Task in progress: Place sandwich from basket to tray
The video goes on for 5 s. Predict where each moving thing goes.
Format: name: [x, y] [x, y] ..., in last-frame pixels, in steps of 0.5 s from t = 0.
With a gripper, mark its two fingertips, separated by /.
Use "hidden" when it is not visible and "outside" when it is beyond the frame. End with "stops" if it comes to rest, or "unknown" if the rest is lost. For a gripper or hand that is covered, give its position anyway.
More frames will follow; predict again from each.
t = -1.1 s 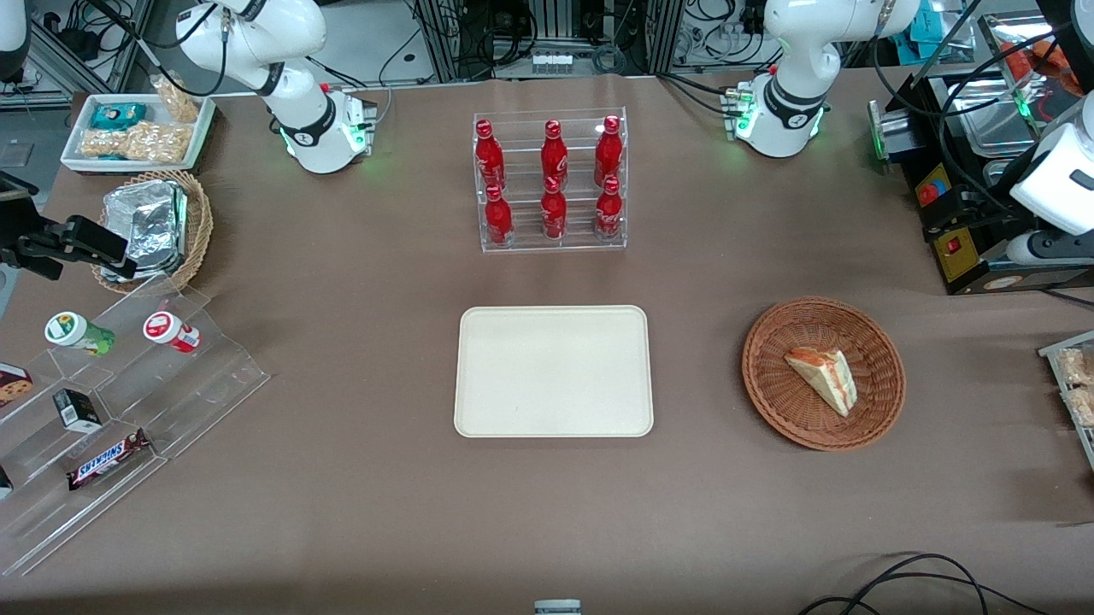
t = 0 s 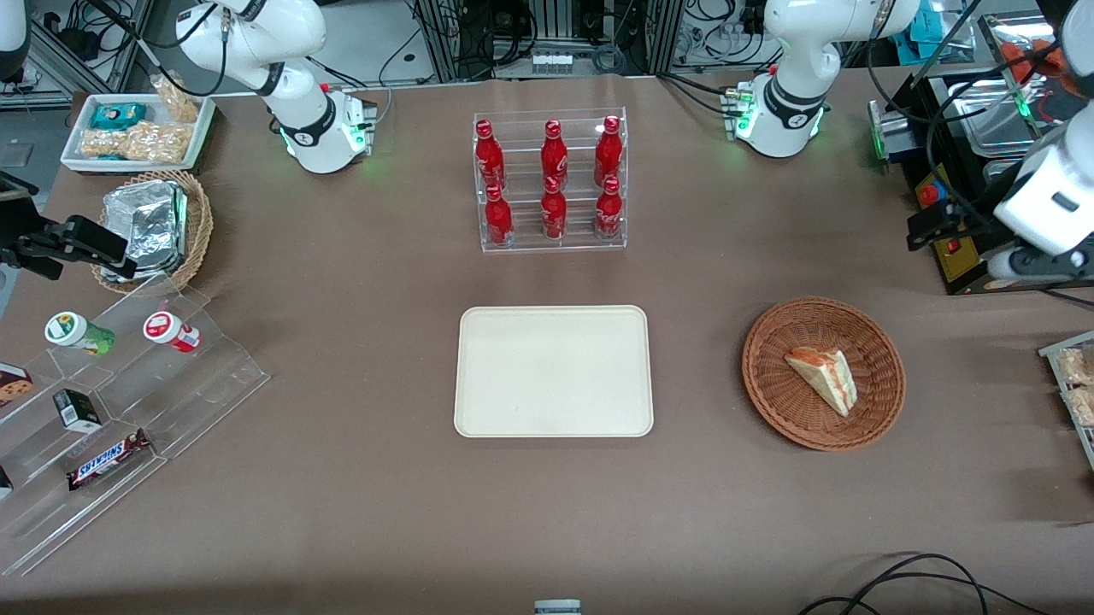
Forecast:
triangular sandwich: [824, 378] [824, 378] [824, 378] [824, 378] [824, 378] [791, 365] [689, 373] [594, 381] [550, 378] stops
gripper: [912, 245]/[982, 243] [875, 314]/[935, 307] [841, 352]/[885, 329] [823, 383]/[853, 350] [817, 379]/[833, 360] [816, 357]/[824, 349] [672, 358]/[680, 355] [576, 370]/[583, 369] [550, 361]/[558, 360] [535, 365]/[558, 364] [554, 340]/[608, 333]

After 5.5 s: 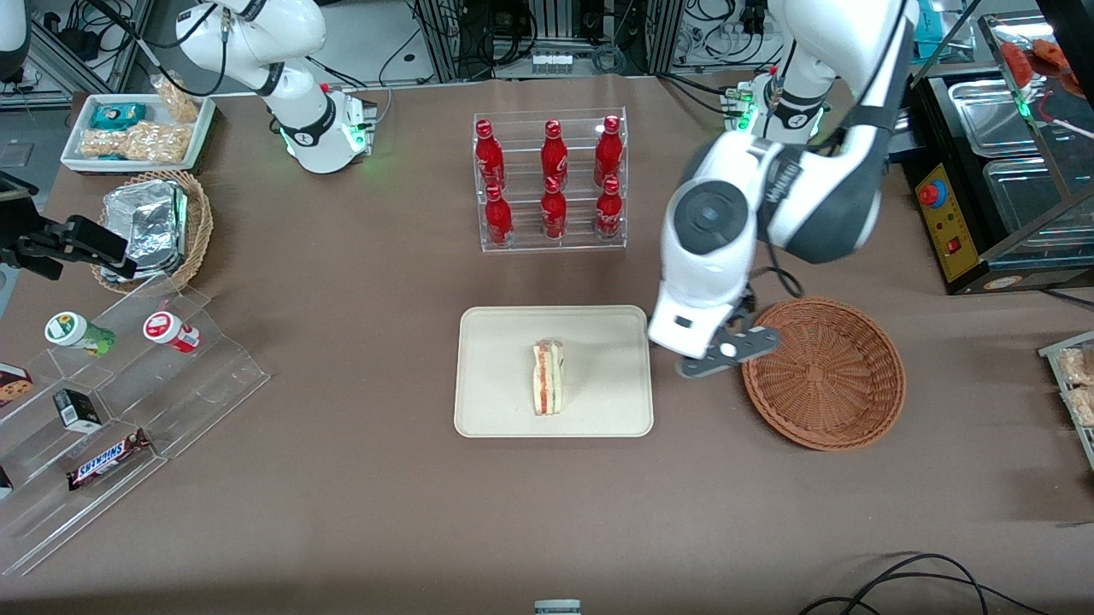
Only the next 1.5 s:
gripper: [673, 343]/[728, 323] [781, 307]/[841, 293] [832, 251]/[899, 241] [860, 254]/[927, 245]

